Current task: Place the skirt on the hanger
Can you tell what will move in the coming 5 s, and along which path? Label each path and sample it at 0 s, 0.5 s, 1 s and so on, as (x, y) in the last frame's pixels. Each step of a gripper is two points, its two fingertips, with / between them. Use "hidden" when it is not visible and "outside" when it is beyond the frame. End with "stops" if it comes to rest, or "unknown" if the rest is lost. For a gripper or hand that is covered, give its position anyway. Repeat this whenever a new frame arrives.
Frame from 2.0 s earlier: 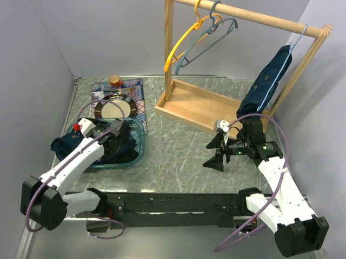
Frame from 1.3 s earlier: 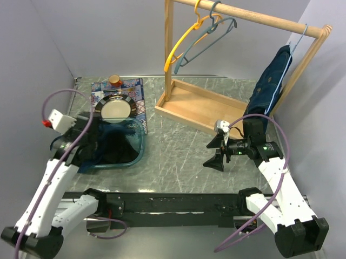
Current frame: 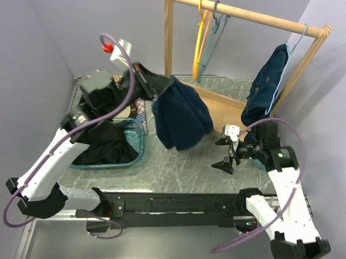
dark blue denim skirt: (182, 115) (192, 167) (194, 170) (196, 169) (196, 169) (193, 162) (183, 144) (186, 170) stops
teal plastic hanger: (212, 41) (213, 42) (212, 41) (206, 38) (206, 36) (207, 39) (209, 42) stops
yellow plastic hanger: (201, 38) (199, 39) (197, 38) (193, 36) (189, 33) (191, 34) (192, 37) (194, 38) stops
robot's left gripper: (173, 78)/(173, 78) (194, 140)/(194, 140) (201, 174)/(204, 175) (179, 163)/(187, 172) (153, 165)/(165, 168) (148, 163)/(162, 166) (143, 143)/(158, 150) (149, 151)/(166, 157) (152, 128)/(167, 131) (158, 136)/(170, 141) (164, 136)/(165, 136)
robot's right gripper: (211, 164)/(215, 144) (213, 172)/(217, 151) (211, 167)/(214, 149) (198, 157)/(204, 142) (178, 153)/(186, 140) (174, 130)/(174, 130) (204, 155)/(204, 155) (213, 174)/(218, 158) (204, 157)/(215, 147) (205, 161)/(216, 154) (209, 156)/(209, 156)

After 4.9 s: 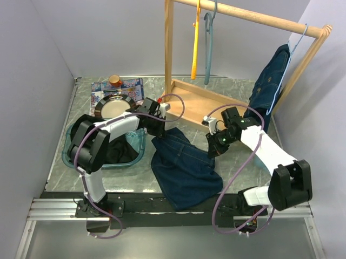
dark blue denim skirt: (185, 170) (180, 154) (186, 144) (189, 144) (189, 152) (190, 160) (190, 165) stops
robot's left gripper: (164, 137)/(165, 137) (155, 115)/(156, 115) (154, 106)/(154, 107) (150, 109)/(151, 109) (163, 108)/(163, 108) (161, 136)/(161, 136) (168, 161)/(168, 161) (165, 143)/(169, 143) (155, 133)/(168, 131) (143, 95)/(160, 101) (176, 49)/(191, 57)
robot's right gripper: (208, 156)/(209, 156) (217, 138)/(217, 138) (235, 124)/(235, 124) (238, 123)/(238, 123) (231, 113)/(231, 113) (222, 149)/(222, 149) (222, 168)/(222, 168) (224, 157)/(224, 157) (219, 156)/(226, 147) (208, 169)/(210, 154) (205, 169)/(206, 154)

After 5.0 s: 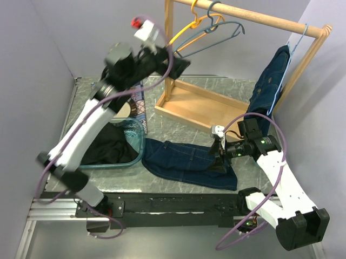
teal plastic hanger: (207, 36) (210, 34) (208, 35) (209, 36) (213, 37) (211, 41) (209, 46) (207, 53) (197, 104) (196, 124) (198, 111)
yellow plastic hanger: (191, 35) (191, 34) (190, 32) (190, 34) (191, 34) (190, 36) (189, 37) (188, 39) stops
robot's left gripper: (173, 52)/(190, 60) (175, 49)/(189, 52) (173, 52)/(187, 56) (181, 55)/(186, 57) (191, 61)/(192, 61) (186, 63)/(187, 64) (188, 56)/(189, 57) (179, 76)/(181, 78) (166, 129)/(167, 130) (184, 145)/(185, 146) (192, 138)/(193, 138)
robot's right gripper: (205, 169)/(206, 155) (205, 168)/(206, 154) (205, 168)/(206, 154) (206, 168)/(207, 153) (206, 168)/(208, 153) (209, 170)/(210, 155) (211, 169)/(212, 152) (213, 169)/(214, 151) (209, 149)/(213, 133) (192, 122)/(200, 118) (190, 123)/(197, 124)

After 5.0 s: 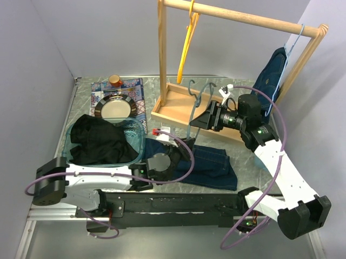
teal plastic hanger: (198, 111) (205, 111) (198, 125) (178, 133) (167, 155) (175, 168) (181, 172) (189, 167) (189, 164) (192, 159) (192, 153)
denim garment with light blue wire hanger: (265, 93) (267, 85) (265, 93) (264, 91) (265, 94) (265, 94) (264, 93) stops
robot's left gripper: (193, 138)/(194, 138) (201, 142)/(204, 143) (159, 136)/(174, 157) (145, 139)/(153, 161) (142, 138)/(148, 161) (155, 150)/(155, 168) (158, 167)/(158, 168) (170, 169)/(170, 170) (172, 167)/(172, 168) (165, 139)/(175, 158) (161, 146)/(173, 160)
robot's right gripper: (190, 122)/(197, 124) (192, 125)/(192, 125) (194, 145)/(194, 145) (184, 160)/(184, 160) (184, 176)/(184, 176) (193, 185)/(193, 185) (199, 182)/(197, 178) (197, 169)/(195, 158) (198, 166)/(197, 164) (201, 158)/(202, 156) (195, 150)/(195, 149)

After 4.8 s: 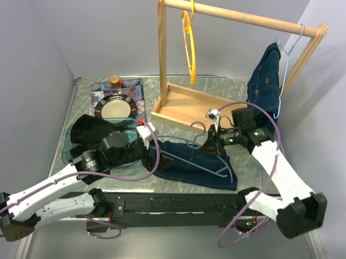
robot's left gripper: (161, 143)/(173, 158) (164, 146)/(178, 156) (168, 139)/(180, 146) (164, 141)/(175, 147) (167, 143)/(170, 145) (170, 138)/(170, 138) (164, 146)/(164, 146) (147, 172)/(147, 172) (138, 167)/(148, 167) (183, 167)/(192, 184) (192, 155)/(200, 174)

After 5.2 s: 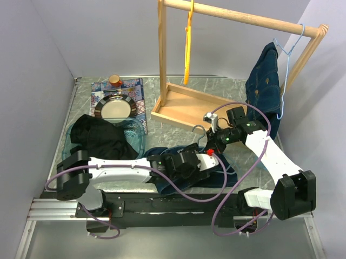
dark blue denim skirt: (188, 169) (189, 169) (189, 170) (190, 172) (191, 172) (193, 163) (196, 157) (206, 160) (210, 151) (208, 164) (207, 172)
teal plastic hanger: (196, 155) (196, 155) (196, 156) (198, 156) (201, 151) (204, 142) (206, 137) (208, 135) (210, 134) (208, 143) (208, 152)
robot's left gripper: (192, 153)/(200, 171) (192, 161)/(192, 161) (191, 173)/(191, 174) (188, 199)/(188, 199) (183, 189)/(186, 210) (212, 158)/(226, 175) (218, 161)/(218, 161) (212, 186)/(212, 186) (200, 180)/(208, 203) (142, 127)/(158, 139) (183, 139)/(188, 159)
robot's right gripper: (203, 153)/(204, 152) (203, 153)/(204, 152) (203, 153)/(204, 152) (204, 156)/(205, 155) (205, 146)/(206, 145) (209, 136)/(210, 135) (211, 132)/(212, 131) (214, 130)/(216, 130) (215, 129)/(217, 128) (216, 138)/(217, 136) (216, 148)/(216, 145)

